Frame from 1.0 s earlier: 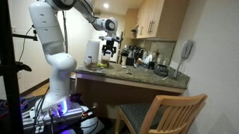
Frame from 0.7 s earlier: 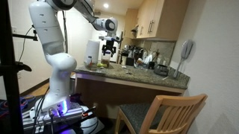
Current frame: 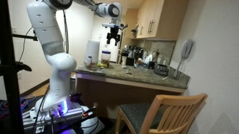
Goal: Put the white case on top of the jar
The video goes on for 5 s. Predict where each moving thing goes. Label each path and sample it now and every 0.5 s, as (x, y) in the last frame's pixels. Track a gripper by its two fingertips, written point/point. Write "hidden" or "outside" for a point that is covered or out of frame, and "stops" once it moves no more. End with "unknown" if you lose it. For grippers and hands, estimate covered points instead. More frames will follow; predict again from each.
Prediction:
small white case: (124, 67) (124, 67) (124, 67) (124, 67) (124, 67) (124, 67) (124, 67) (124, 67) (124, 67) (123, 64) (121, 57)
gripper: (116, 46)/(109, 45) (116, 48)/(110, 47) (119, 57)/(115, 55) (120, 59)/(117, 57) (122, 62)/(120, 60) (122, 63)/(121, 61) (124, 67)/(123, 64) (123, 69)/(122, 66) (123, 69)/(123, 67) (123, 68)/(123, 67) (124, 61)/(123, 60)

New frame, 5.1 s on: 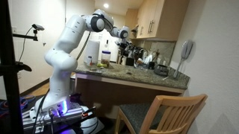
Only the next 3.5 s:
small white case: (120, 55) (113, 48) (110, 48) (106, 48) (106, 49) (106, 50) stops
gripper: (122, 58)/(121, 57) (113, 49)/(111, 48) (110, 50)/(108, 48) (106, 48)/(104, 47) (107, 49)/(104, 48) (107, 51)/(104, 50) (108, 51)/(104, 49) (109, 46)/(104, 43)

